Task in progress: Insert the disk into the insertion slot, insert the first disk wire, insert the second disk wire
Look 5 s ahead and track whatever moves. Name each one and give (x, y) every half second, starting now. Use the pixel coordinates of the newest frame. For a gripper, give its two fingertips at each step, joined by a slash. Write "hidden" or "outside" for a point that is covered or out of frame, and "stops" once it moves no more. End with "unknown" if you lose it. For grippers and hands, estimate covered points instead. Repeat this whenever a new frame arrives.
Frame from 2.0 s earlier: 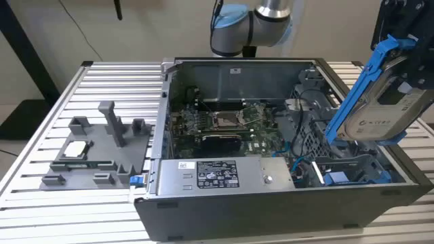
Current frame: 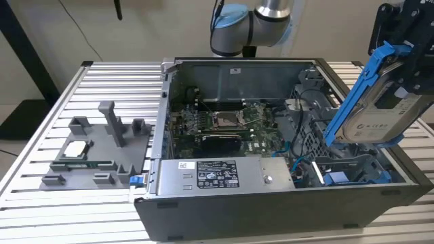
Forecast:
hard disk in blue caddy: (378, 101) (375, 107) (372, 113) (369, 118) (366, 124) (363, 129) (360, 133) (359, 136) (357, 139) (355, 142) (354, 145)
gripper: (371, 97)/(381, 108) (368, 102)/(378, 113) (367, 107)/(377, 118) (365, 112)/(375, 123) (364, 116)/(373, 128) (362, 121)/(371, 132) (360, 125)/(369, 136) (359, 127)/(368, 138) (358, 129)/(367, 140) (356, 132)/(364, 143) (353, 135)/(361, 147)

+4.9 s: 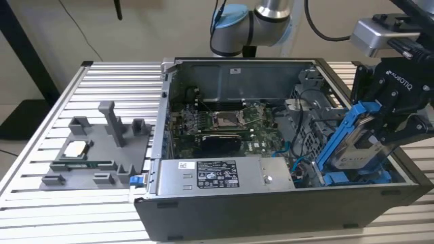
hard disk in blue caddy: (354, 144) (352, 148) (351, 150) (350, 152) (347, 167) stops
gripper: (354, 135)/(362, 146) (351, 139)/(359, 150) (349, 142)/(357, 153) (349, 142)/(357, 153) (348, 139)/(359, 156) (350, 134)/(362, 153) (350, 130)/(362, 148) (348, 125)/(360, 142) (345, 120)/(357, 136) (343, 116)/(354, 133) (343, 116)/(354, 132)

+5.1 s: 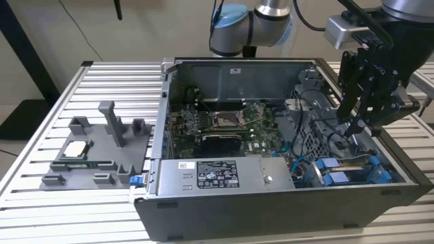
gripper: (343, 115)/(354, 131) (342, 113)/(352, 129) (340, 113)/(350, 128) (338, 114)/(349, 129) (338, 114)/(349, 130) (339, 117)/(346, 128) (341, 121)/(344, 125) (341, 122)/(344, 126) (341, 122)/(343, 126) (340, 124)/(343, 128) (343, 129)/(346, 133)

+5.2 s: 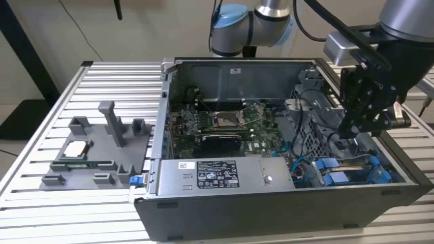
black disk data cable: (327, 127) (328, 128) (330, 129) (331, 129) (332, 129) stops
gripper: (345, 132)/(347, 136) (348, 137)/(351, 141) (352, 141)/(355, 145) (355, 143)/(358, 147) (358, 144)/(361, 148) (359, 145)/(362, 150) (358, 148)/(361, 153) (359, 151)/(362, 155) stops

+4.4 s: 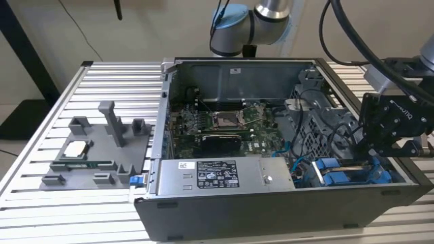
gripper: (360, 153)/(363, 158) (359, 153)/(362, 158) (359, 154)/(362, 158) (359, 155)/(362, 159) (359, 156)/(362, 161) (357, 158)/(360, 163) (360, 151)/(365, 159) (366, 142)/(372, 151) (371, 135)/(378, 143) (373, 133)/(379, 141) (377, 133)/(383, 141)

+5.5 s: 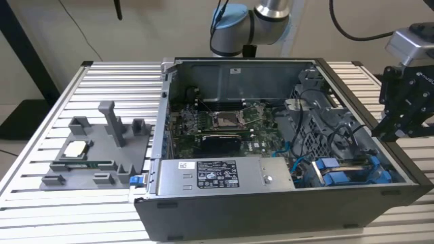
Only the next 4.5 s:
gripper: (381, 131)/(388, 140) (381, 129)/(387, 137) (378, 127)/(385, 135) (376, 127)/(383, 135) (376, 128)/(382, 136) (376, 129)/(380, 134) (377, 130)/(379, 134) (377, 130)/(379, 133) (376, 128)/(378, 131) (370, 128)/(372, 131)

